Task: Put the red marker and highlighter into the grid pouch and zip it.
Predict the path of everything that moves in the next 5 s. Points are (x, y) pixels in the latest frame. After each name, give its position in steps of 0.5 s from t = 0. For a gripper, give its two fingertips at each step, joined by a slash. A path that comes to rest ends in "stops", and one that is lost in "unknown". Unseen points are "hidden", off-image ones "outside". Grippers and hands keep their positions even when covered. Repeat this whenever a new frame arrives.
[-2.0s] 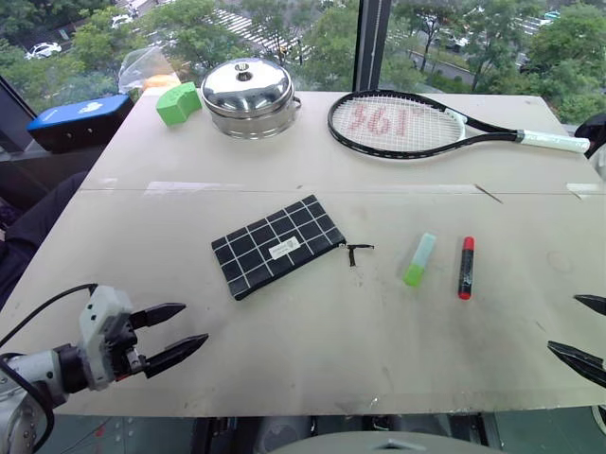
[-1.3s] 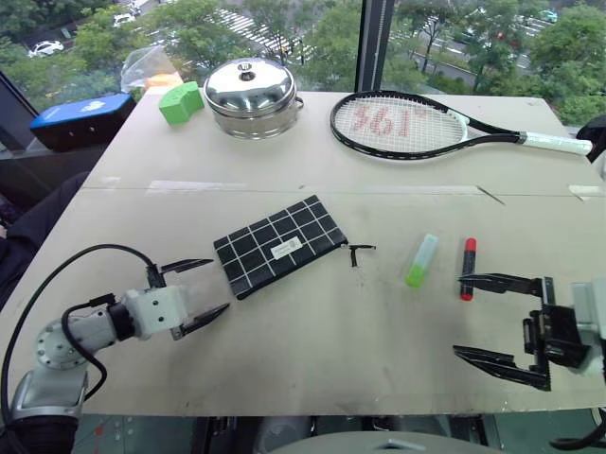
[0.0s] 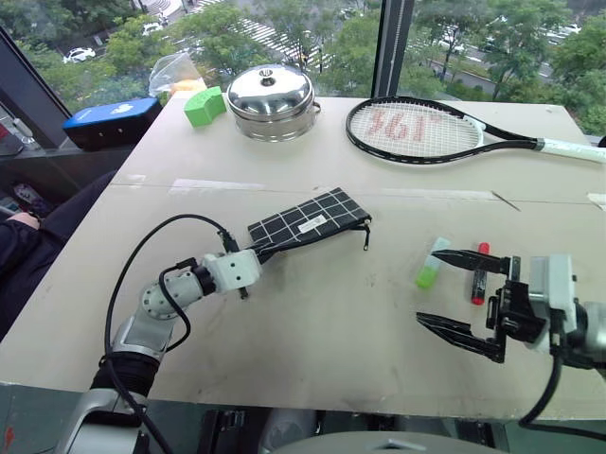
black grid pouch: (309, 223) (327, 226) (338, 228) (339, 227) (348, 225) (366, 225) (374, 229) (370, 228) (365, 226) (358, 220) (352, 213)
green highlighter: (433, 263) (424, 261) stops
red and black marker: (481, 273) hidden (467, 269) (467, 269) (467, 269) (467, 269) (467, 269) (467, 269) (467, 269) (467, 269) hidden
left gripper: (273, 244)/(276, 251) (292, 250)/(296, 255) (302, 251)/(305, 256) (304, 251)/(307, 256) (313, 243)/(317, 247) (325, 236)/(329, 241) (330, 240)/(333, 245) (326, 243)/(330, 248) (326, 243)/(330, 248) (318, 236)/(322, 240) (314, 229)/(318, 234)
right gripper: (431, 253)/(416, 315) (413, 236)/(387, 268) (397, 232)/(386, 237) (395, 229)/(391, 233) (383, 234)/(380, 238) (345, 242)/(342, 245) (337, 246)/(334, 251) (388, 227)/(378, 238) (384, 216)/(367, 236) (409, 225)/(380, 245) (426, 265)/(401, 267)

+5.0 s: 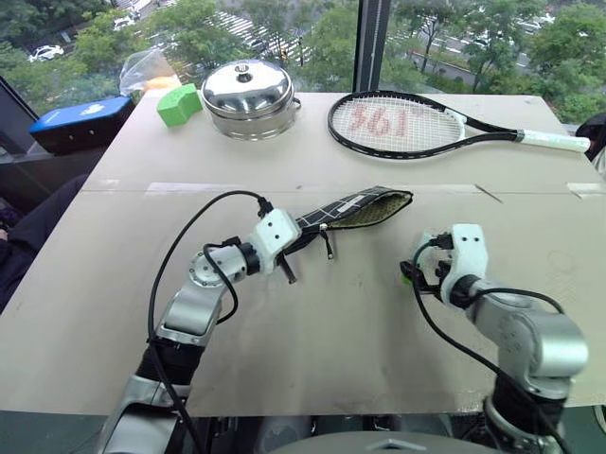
black grid pouch: (352, 213) (351, 215) (362, 218) (369, 220) (372, 220) (373, 219) (375, 219) (376, 219) (373, 213) (374, 214) (373, 218)
green highlighter: (419, 260) (423, 253) (391, 226) (378, 218) hidden hidden hidden hidden hidden hidden hidden
red and black marker: hidden hidden (464, 267) (469, 269) (463, 261) (451, 245) (408, 229) hidden hidden hidden hidden
left gripper: (314, 229)/(318, 234) (312, 232)/(316, 236) (326, 235)/(330, 240) (332, 236)/(335, 240) (334, 234)/(337, 239) (334, 233)/(338, 237) (336, 234)/(340, 238) (341, 236)/(345, 240) (332, 226)/(336, 231) stops
right gripper: (426, 265)/(401, 267) (429, 251)/(418, 258) (389, 221)/(385, 231) (388, 201)/(378, 233) (428, 211)/(413, 239) (447, 226)/(439, 242) (415, 226)/(413, 234) (375, 212)/(373, 225) (374, 249)/(358, 270) (342, 233)/(337, 241) (378, 237)/(375, 242)

